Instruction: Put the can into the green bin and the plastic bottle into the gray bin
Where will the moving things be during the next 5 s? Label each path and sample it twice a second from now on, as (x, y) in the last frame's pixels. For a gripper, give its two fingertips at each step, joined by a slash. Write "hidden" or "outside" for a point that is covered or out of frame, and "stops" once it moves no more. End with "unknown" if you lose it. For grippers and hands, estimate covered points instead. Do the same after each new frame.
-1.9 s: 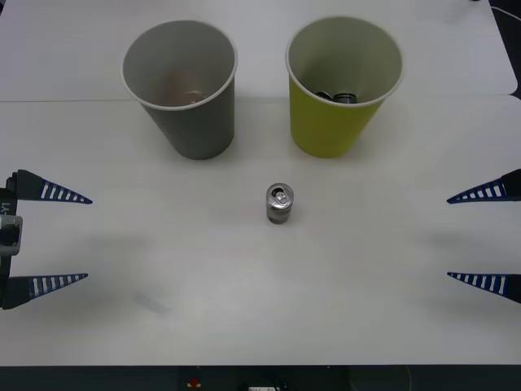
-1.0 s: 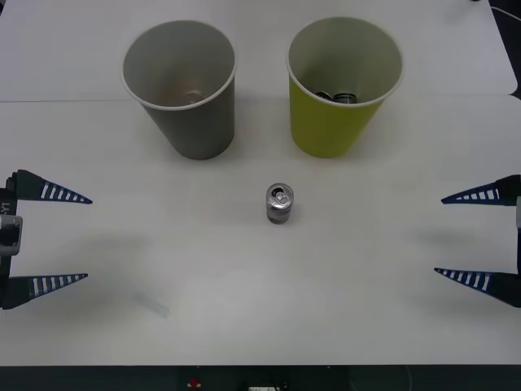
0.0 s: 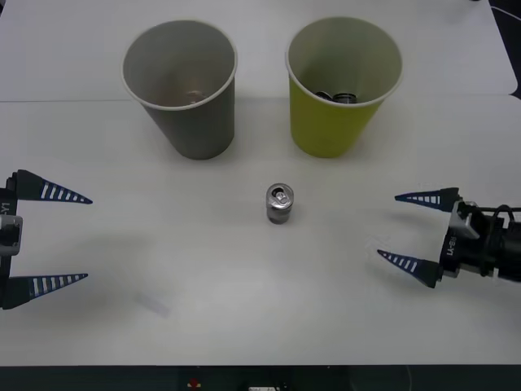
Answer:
black Pepsi can: (279, 204) (279, 204) (279, 204) (279, 204) (279, 204) (279, 204) (277, 203) (275, 203) (284, 201) (308, 200) (349, 198)
robot's right gripper: (380, 249)/(396, 200) (349, 245)/(368, 201) (326, 239)/(347, 198) (300, 235)/(322, 195) (273, 226)/(297, 187) (255, 223)/(280, 185) (250, 214)/(271, 185) (259, 199)/(261, 197) (267, 194)/(268, 192) (292, 196)/(294, 193) (334, 195)/(336, 193)

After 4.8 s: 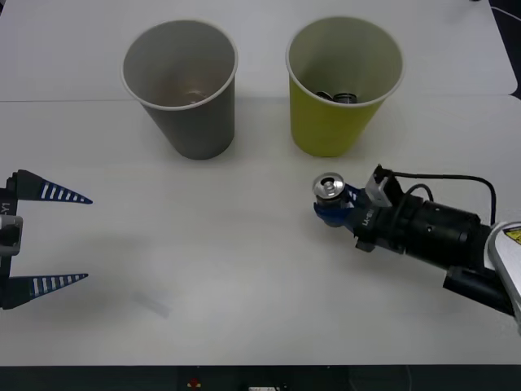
black Pepsi can: (331, 200) (375, 197) (399, 185) (414, 155) (423, 114) (432, 73) (405, 42) (378, 18) (362, 37) (341, 86) (335, 87)
robot's right gripper: (317, 196)/(319, 194) (359, 193)/(361, 191) (386, 188)/(388, 185) (394, 154)/(397, 151) (408, 136)/(410, 133) (411, 76)/(414, 73) (385, 31)/(388, 29) (361, 17)/(364, 15) (351, 24)/(362, 17) (334, 34)/(378, 5) (334, 24)/outside

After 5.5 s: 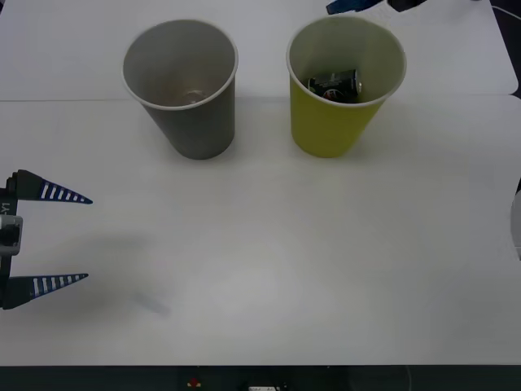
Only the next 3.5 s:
robot's right gripper: (333, 2)/outside (351, 24)/outside (366, 78)/(407, 41) (381, 129)/(416, 81) (396, 175)/(425, 123) (420, 220)/(439, 164) (437, 254)/(444, 194) (446, 251)/(449, 189)

